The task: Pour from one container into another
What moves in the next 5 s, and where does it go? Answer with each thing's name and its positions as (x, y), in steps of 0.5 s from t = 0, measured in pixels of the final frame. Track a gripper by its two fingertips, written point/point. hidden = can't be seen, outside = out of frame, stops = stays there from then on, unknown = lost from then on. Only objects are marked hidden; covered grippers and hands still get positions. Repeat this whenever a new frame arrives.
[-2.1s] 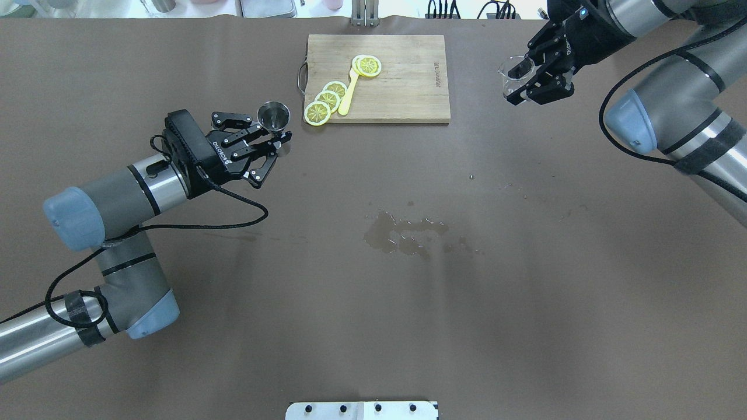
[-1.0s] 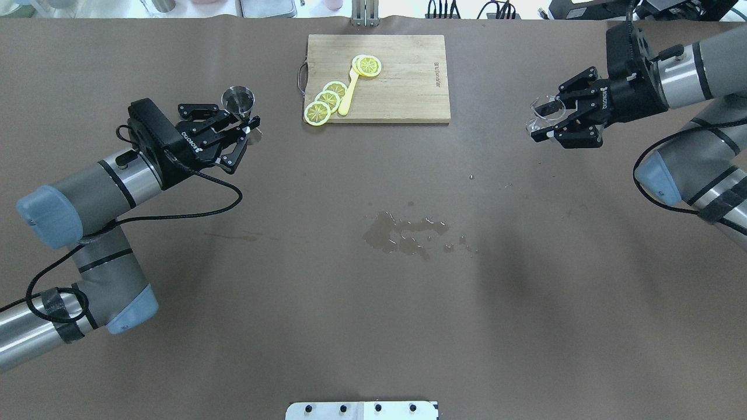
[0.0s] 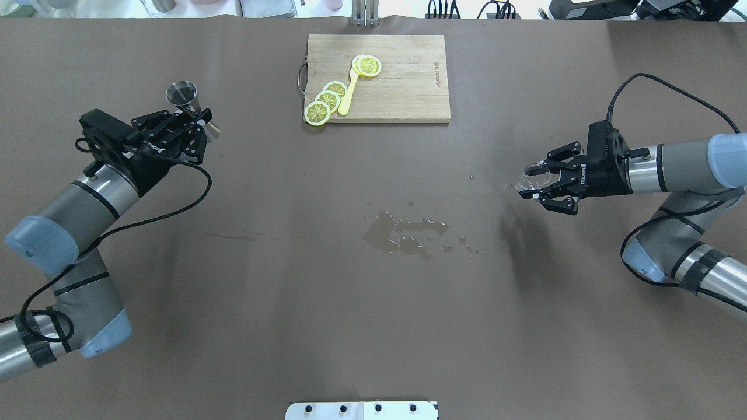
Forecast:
steel jigger: (194, 108) (169, 106) (144, 104) (139, 112) (149, 126) (157, 139) (157, 147) (155, 156) (155, 164) stops
robot's left gripper: (201, 106)/(210, 111) (174, 102)/(184, 105) (147, 99)/(157, 99) (133, 105)/(144, 103) (150, 121)/(160, 120) (157, 136)/(167, 134) (156, 141)/(166, 140) (152, 152)/(163, 150) (152, 156)/(162, 153) stops
robot's right gripper: (521, 192)/(525, 172) (526, 190)/(531, 170) (526, 189)/(531, 170) (524, 199)/(528, 180) (522, 202)/(526, 182) (522, 204)/(526, 177) (524, 208)/(530, 172) (524, 206)/(530, 169) (531, 188)/(538, 150) (544, 164)/(550, 127) (547, 136)/(556, 101)

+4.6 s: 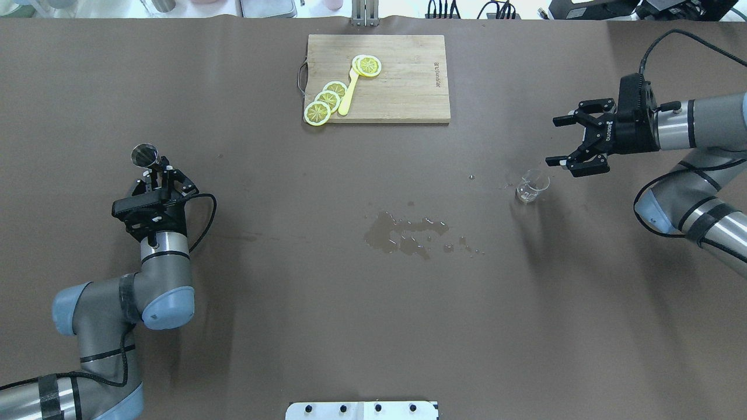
robot's left gripper: (154, 160)/(164, 157) (154, 161)/(164, 159) (155, 163)/(165, 161) (154, 164)/(167, 161) (150, 166)/(171, 162) (137, 174)/(178, 164) (131, 183)/(177, 173) (117, 187)/(166, 179) (104, 179)/(158, 172) (107, 161)/(161, 156) (84, 112)/(143, 124)
robot's right gripper: (546, 161)/(553, 124) (545, 131)/(554, 97) (546, 110)/(567, 87) (591, 113)/(625, 103) (664, 110)/(709, 106) (739, 142)/outside outside outside outside outside outside

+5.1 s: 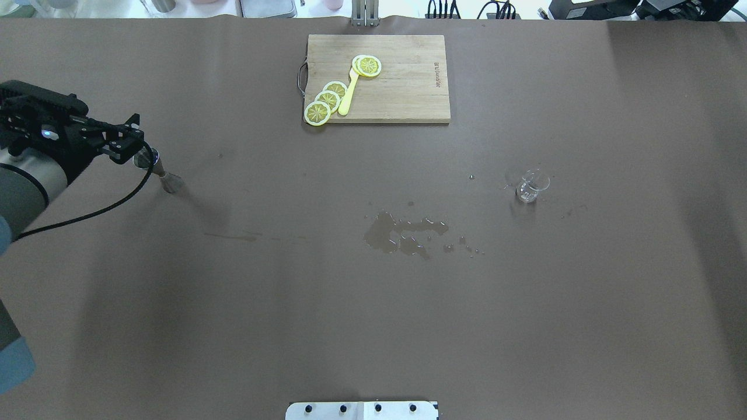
robot's left gripper: (77, 99)/(136, 117) (51, 92)/(98, 120) (0, 111)/(45, 128) outside outside outside outside stops

